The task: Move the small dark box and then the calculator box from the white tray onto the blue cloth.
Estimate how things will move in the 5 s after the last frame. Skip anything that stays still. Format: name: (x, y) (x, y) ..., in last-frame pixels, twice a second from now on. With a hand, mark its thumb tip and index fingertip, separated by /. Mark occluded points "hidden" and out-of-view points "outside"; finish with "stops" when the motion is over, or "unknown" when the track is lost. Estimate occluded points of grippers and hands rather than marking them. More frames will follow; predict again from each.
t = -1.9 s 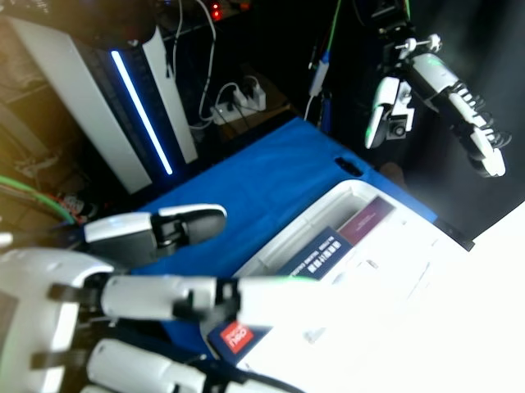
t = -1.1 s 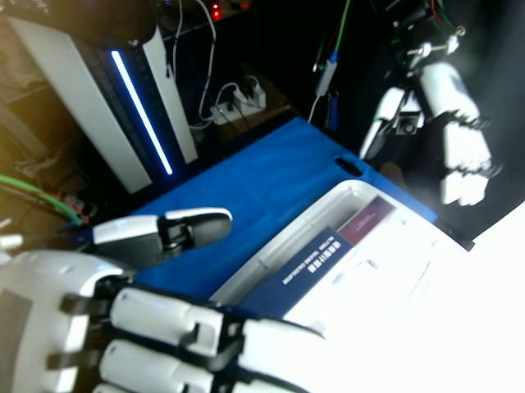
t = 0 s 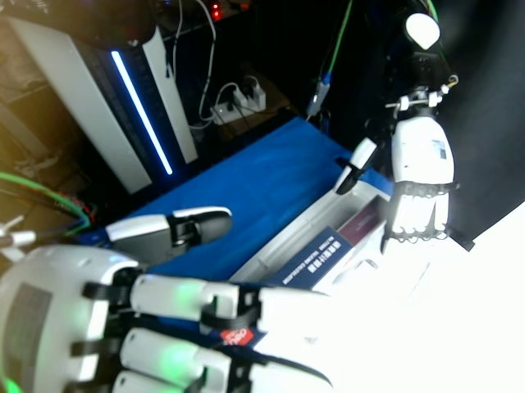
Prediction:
small maroon and grey box: (366, 230) (364, 228) (365, 225) (368, 208) (346, 181) (314, 167) (281, 153) (273, 155) (270, 161) stops
left robot hand: (228, 220)/(336, 314) (228, 218)/(337, 299) (226, 214)/(336, 286) (226, 213)/(334, 284) (226, 214)/(333, 284) (226, 218)/(331, 288) (226, 222)/(329, 292) (226, 221)/(329, 289) (227, 219)/(330, 285) (227, 219)/(330, 287) (227, 220)/(330, 290)
right robot hand: (340, 192)/(386, 252) (348, 201)/(377, 244) (355, 205)/(372, 237) (363, 187)/(383, 218) (348, 158)/(367, 191) (319, 146)/(329, 181) (290, 133)/(292, 170) (279, 136)/(279, 173) (272, 142)/(272, 179) (265, 133)/(268, 184) (266, 124)/(284, 185)

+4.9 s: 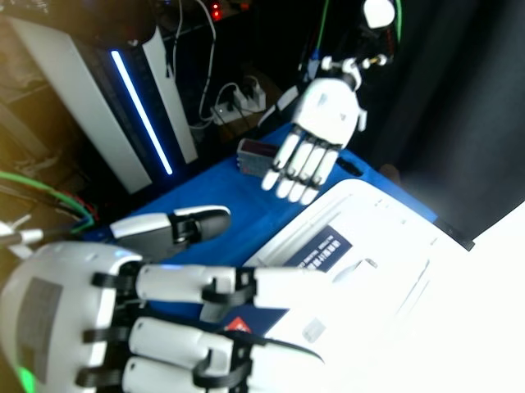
navy and white calculator box: (284, 301) (284, 301) (284, 301) (284, 301) (283, 300) (282, 297) (278, 278) (268, 244) (248, 217) (234, 203) (224, 206)
left robot hand: (227, 219)/(330, 289) (228, 224)/(331, 292) (251, 230)/(353, 308) (266, 242)/(368, 320) (262, 266)/(349, 321) (258, 278)/(331, 313) (254, 254)/(326, 281) (247, 211)/(319, 232) (229, 178)/(293, 194) (218, 170)/(273, 183) (209, 175)/(259, 189)
right robot hand: (259, 125)/(266, 188) (291, 117)/(357, 169) (327, 133)/(418, 178) (341, 141)/(442, 184) (334, 138)/(435, 181) (332, 138)/(430, 182) (331, 143)/(428, 189) (330, 149)/(424, 200) (339, 155)/(434, 200) (345, 156)/(441, 199) (348, 157)/(442, 199)

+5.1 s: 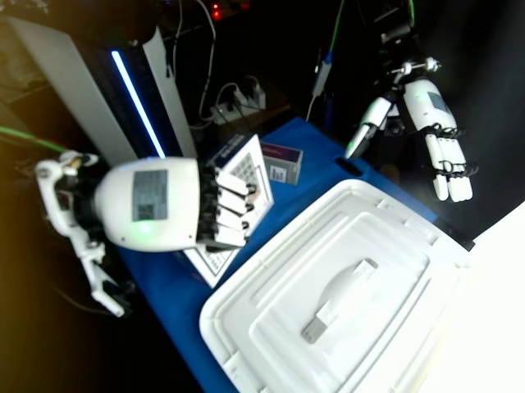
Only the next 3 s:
left robot hand: (207, 177)/(256, 191) (209, 176)/(256, 192) (212, 164)/(277, 169) (215, 151)/(297, 145) (217, 139)/(318, 122) (223, 158)/(349, 162) (240, 166)/(369, 179)
right robot hand: (348, 157)/(441, 199) (349, 160)/(441, 201) (348, 160)/(440, 202) (346, 160)/(439, 203) (345, 160)/(439, 205) (350, 153)/(448, 201) (345, 147)/(449, 197)

